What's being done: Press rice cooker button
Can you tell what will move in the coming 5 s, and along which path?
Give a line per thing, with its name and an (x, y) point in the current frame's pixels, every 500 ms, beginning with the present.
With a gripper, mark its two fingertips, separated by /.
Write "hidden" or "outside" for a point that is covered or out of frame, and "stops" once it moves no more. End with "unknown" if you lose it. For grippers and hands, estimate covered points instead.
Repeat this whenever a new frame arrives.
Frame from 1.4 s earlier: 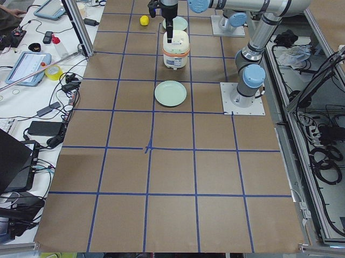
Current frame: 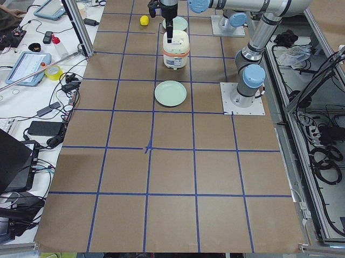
right gripper: outside outside (175, 14)/(175, 13) (175, 21)/(175, 20) (176, 28)/(176, 27) (176, 32)/(176, 31) (176, 32)/(176, 31) (176, 26)/(176, 25) (175, 21)/(175, 20) (175, 18)/(175, 17) outside

